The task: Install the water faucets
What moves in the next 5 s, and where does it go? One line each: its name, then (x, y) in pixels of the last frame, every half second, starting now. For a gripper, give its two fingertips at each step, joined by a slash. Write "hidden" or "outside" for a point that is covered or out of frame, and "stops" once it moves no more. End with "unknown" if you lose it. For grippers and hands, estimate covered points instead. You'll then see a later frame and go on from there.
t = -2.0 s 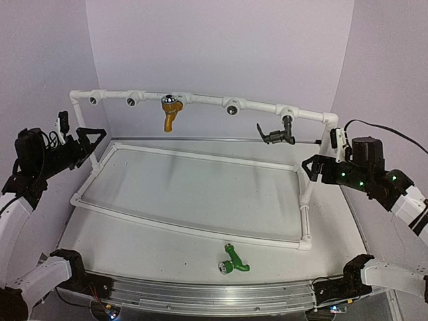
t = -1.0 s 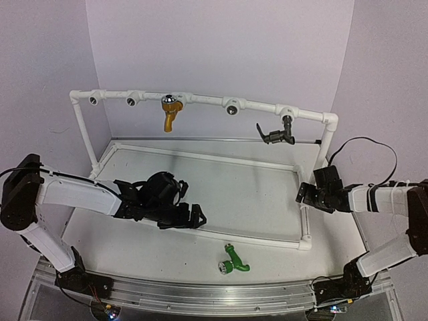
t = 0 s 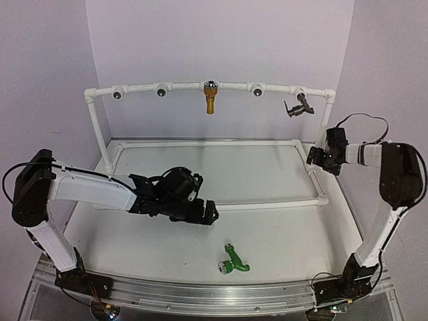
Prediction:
green faucet: (233, 261) (233, 261) hidden hidden (231, 245) (218, 218) (216, 207) (215, 203) (216, 192) (219, 187) (221, 184)
left gripper: (217, 213)/(217, 218) (206, 195)/(205, 200) (204, 195)/(204, 200) (203, 195)/(202, 201) (197, 191)/(197, 196) (195, 175)/(196, 180) (202, 188)/(199, 200) (207, 203)/(205, 210) (210, 196)/(210, 201) (212, 193)/(211, 197) (211, 190)/(210, 195)
right gripper: (308, 162)/(316, 165) (251, 197)/(255, 203) (239, 227)/(244, 234) (226, 257)/(233, 265) (229, 252)/(235, 258) (221, 227)/(224, 232) (223, 217)/(223, 222) (224, 214)/(225, 220) (223, 206)/(224, 210) (213, 195)/(213, 199) (221, 182)/(221, 186)

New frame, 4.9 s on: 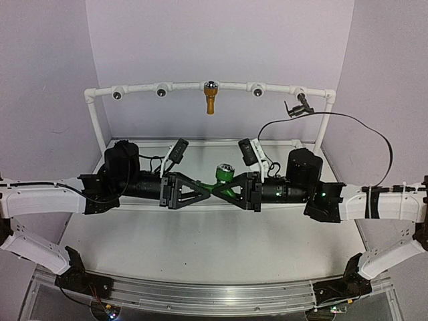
green faucet: (221, 184) hidden (263, 122) (262, 115) (259, 104) (259, 101) (260, 100) hidden hidden hidden hidden
left gripper: (210, 192)/(209, 197) (212, 185)/(211, 191) (219, 197)/(216, 204) (223, 205)/(217, 213) (221, 205)/(217, 213) (223, 206)/(219, 214) (225, 206)/(221, 214) (227, 207)/(222, 214) (229, 207)/(224, 214) stops
right gripper: (213, 190)/(213, 194) (246, 159)/(244, 165) (262, 131)/(262, 138) (264, 112)/(266, 119) (263, 100)/(264, 107) (263, 97)/(264, 104) (264, 97)/(265, 103) (264, 97)/(267, 102) (264, 97)/(269, 100) (264, 98)/(271, 98) (265, 96)/(272, 97)

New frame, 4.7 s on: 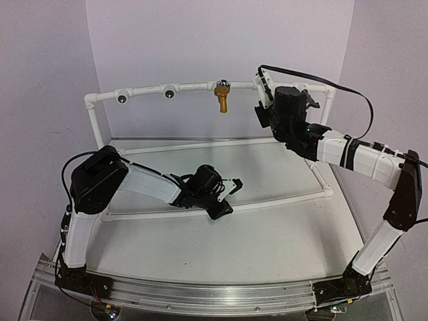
green faucet: hidden hidden (273, 92) (274, 93) (271, 95) (270, 97) (271, 101) (273, 111) (266, 152) (259, 190) (252, 192)
white pipe frame with attached faucets: (210, 148) (210, 147) (209, 147) (209, 147) (209, 147) (209, 147) (209, 149) (209, 156) (208, 158) stops
left gripper: (231, 207)/(226, 215) (232, 207)/(227, 214) (233, 206)/(227, 213) (234, 206)/(228, 213) (234, 205)/(229, 213) (234, 205)/(229, 213) (235, 207)/(230, 214) (238, 212)/(234, 219) (237, 219)/(234, 226) (234, 223)/(232, 230) (225, 209)/(221, 216)
right gripper: (264, 97)/(272, 97) (265, 96)/(273, 96) (266, 95)/(274, 96) (266, 94)/(273, 94) (265, 96)/(272, 91) (266, 101)/(272, 92) (268, 106)/(274, 95) (272, 118)/(277, 100) (266, 138)/(272, 121) (260, 163)/(267, 151) (251, 195)/(260, 194)

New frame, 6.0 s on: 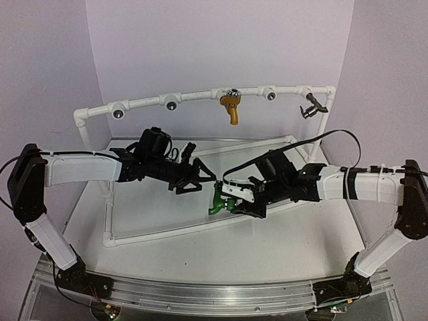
green faucet: (221, 200) (217, 201) (215, 185) (213, 167) (217, 162) (220, 162) (224, 169) (223, 168) (222, 164) (221, 160) (221, 160)
left gripper: (216, 177)/(202, 189) (218, 183)/(208, 194) (216, 167)/(210, 176) (213, 146)/(211, 151) (218, 141)/(216, 147) (217, 140)/(215, 146) (213, 146)/(213, 154) (213, 147)/(213, 155) (214, 146)/(212, 153) stops
right gripper: (230, 210)/(231, 200) (227, 208)/(228, 198) (219, 188)/(219, 180) (209, 162)/(209, 157) (209, 158)/(209, 153) (212, 157)/(212, 151) (215, 163)/(214, 158) (213, 163)/(213, 158) (211, 161)/(211, 155) stops

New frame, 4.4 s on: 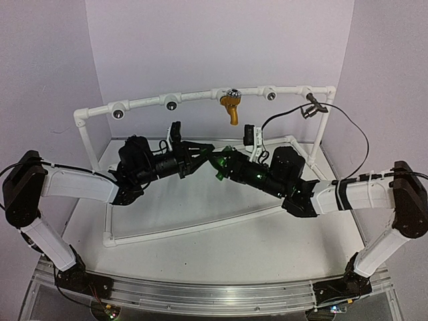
green faucet: (221, 160) (221, 160) (222, 159) (222, 158) (229, 153) (249, 148) hidden (277, 114) (276, 109) (275, 108) (273, 106)
left gripper: (214, 146)/(212, 151) (213, 146)/(211, 152) (214, 145)/(213, 152) (214, 145)/(212, 151) (211, 148)/(208, 155) (224, 177)/(218, 188) (249, 212)/(247, 219) (243, 215)/(239, 223) stops
right gripper: (209, 159)/(209, 153) (209, 162)/(208, 157) (213, 157)/(213, 151) (209, 158)/(209, 153) (216, 158)/(217, 153) (257, 151)/(262, 146) (285, 135)/(289, 128) (281, 119)/(283, 111) (279, 109)/(281, 102) (278, 107)/(279, 100) (276, 106)/(278, 99)

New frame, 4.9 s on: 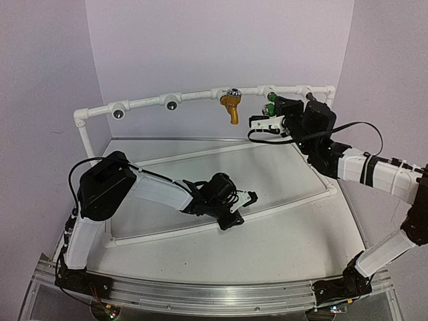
green faucet: (275, 107) (270, 104) (271, 101) (273, 100) hidden hidden (276, 97) (277, 96) (279, 95) stops
right gripper: (278, 106)/(279, 99) (273, 106)/(275, 98) (274, 104)/(277, 97) (275, 104)/(280, 97) (274, 103)/(281, 97) (274, 102)/(281, 98) (272, 101)/(280, 97) (272, 99)/(280, 97) stops

